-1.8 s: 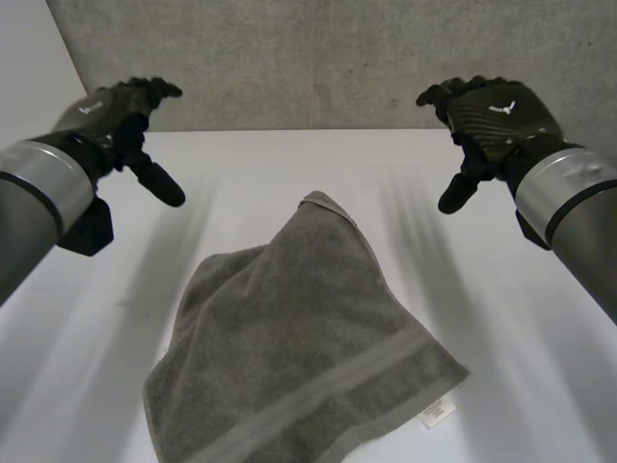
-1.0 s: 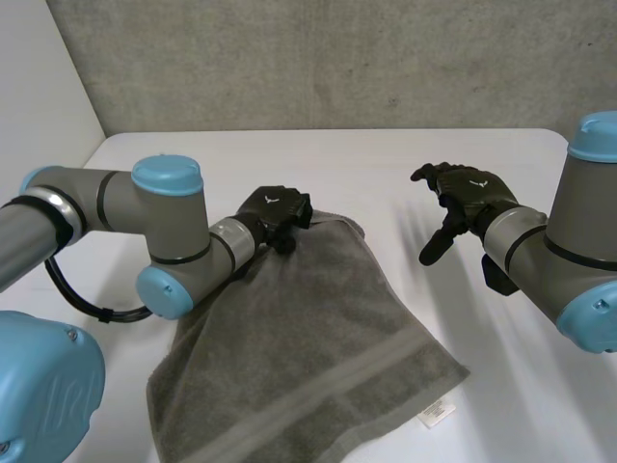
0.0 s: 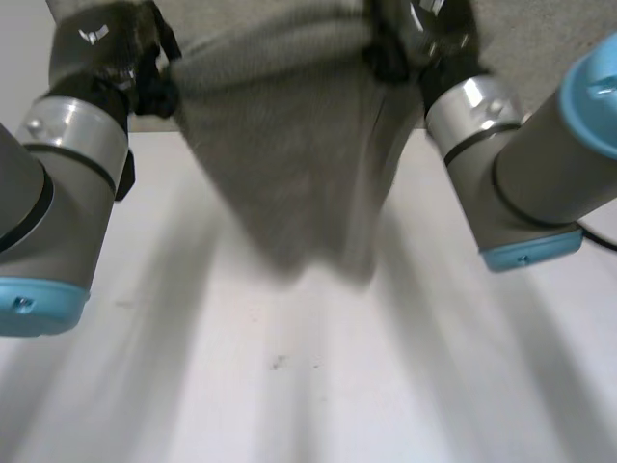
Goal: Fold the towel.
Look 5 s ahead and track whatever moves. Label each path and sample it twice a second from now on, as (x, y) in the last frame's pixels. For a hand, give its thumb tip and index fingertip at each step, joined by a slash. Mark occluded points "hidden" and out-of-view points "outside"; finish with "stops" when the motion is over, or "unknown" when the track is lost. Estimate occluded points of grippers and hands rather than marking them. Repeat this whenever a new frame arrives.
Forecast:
gray towel: (295, 130) (311, 188) (326, 245) (342, 303) (351, 248) (352, 269) (363, 299) (379, 302) (386, 302) stops
left black-gloved robot hand: (168, 104)/(177, 60) (214, 166)/(238, 116) (260, 227)/(298, 172) (306, 288)/(359, 228) (301, 203)/(326, 156) (290, 283)/(307, 232) (294, 312)/(318, 226) (316, 272)/(348, 177) (343, 265)/(390, 195) (364, 275)/(410, 224) (383, 288)/(423, 255)
right black-gloved robot hand: (382, 70)/(373, 34) (405, 152)/(389, 117) (427, 233)/(405, 200) (450, 314)/(420, 284) (457, 232)/(430, 194) (422, 215)/(398, 181) (433, 268)/(405, 236) (489, 315)/(453, 278) (518, 337)/(485, 260) (516, 347)/(487, 270) (509, 353)/(481, 290)

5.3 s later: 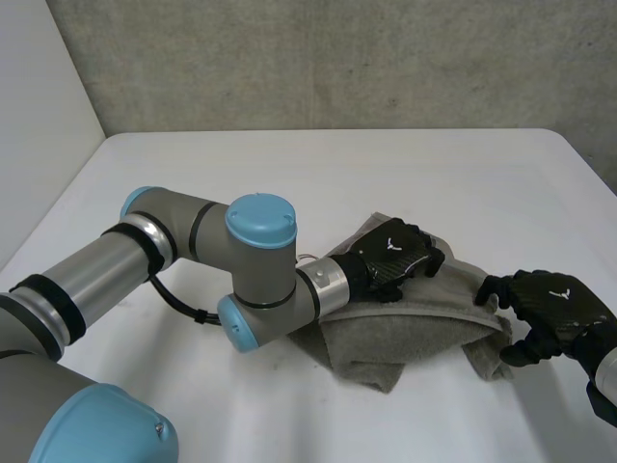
gray towel: (388, 302) (372, 284) (304, 272) (295, 212) (295, 219) (285, 174) (303, 261) (301, 254) (302, 255) stops
left black-gloved robot hand: (395, 296)/(431, 273) (323, 191)/(342, 166) (99, 223)/(113, 201) (39, 168)/(60, 138) (144, 131)/(155, 118) (136, 193)/(151, 174) (161, 334)/(177, 272) (167, 344)/(207, 250) (164, 362)/(212, 275) (180, 365)/(226, 282) (181, 338)/(216, 271)
right black-gloved robot hand: (504, 357)/(478, 302) (484, 318)/(466, 292) (470, 264)/(450, 238) (538, 108)/(509, 80) (465, 135)/(445, 110) (459, 176)/(435, 161) (444, 316)/(421, 300) (463, 272)/(444, 253) (469, 259)/(452, 241) (472, 254)/(456, 236) (474, 254)/(458, 237)

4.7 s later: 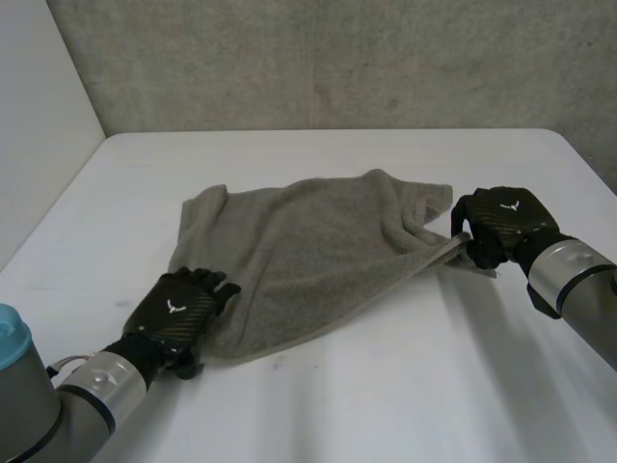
gray towel: (303, 257) (308, 251) (309, 252) (307, 247) (307, 252) (310, 249) (325, 216) (339, 183) (329, 186) (318, 189) (318, 208)
left black-gloved robot hand: (190, 372)/(238, 289) (175, 315)/(201, 258) (168, 317)/(190, 269) (118, 279)/(132, 246) (110, 275)/(125, 243) (100, 264)/(115, 231) (77, 222)/(97, 185) (54, 180)/(78, 140) (91, 188)/(110, 157) (127, 196)/(142, 174) (133, 220)/(145, 199)
right black-gloved robot hand: (472, 254)/(456, 236) (475, 255)/(459, 237) (471, 263)/(455, 245) (462, 303)/(444, 257) (451, 317)/(434, 274) (454, 308)/(436, 268) (510, 201)/(489, 169) (567, 95)/(542, 70) (529, 148)/(506, 125) (491, 201)/(471, 180) (485, 259)/(466, 230)

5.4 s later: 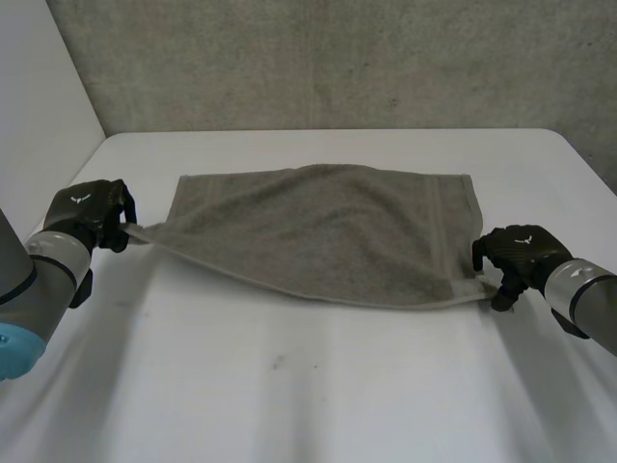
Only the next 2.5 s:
gray towel: (323, 232) (323, 234) (331, 259) (327, 264) (327, 241) (326, 253)
left black-gloved robot hand: (121, 247)/(132, 225) (121, 252)/(133, 230) (103, 320)/(122, 294) (107, 287)/(126, 258) (150, 224)/(159, 191) (161, 237)/(166, 167)
right black-gloved robot hand: (496, 307)/(478, 268) (487, 284)/(474, 265) (568, 277)/(547, 262) (561, 241)/(539, 220) (503, 195)/(486, 160) (496, 205)/(468, 134)

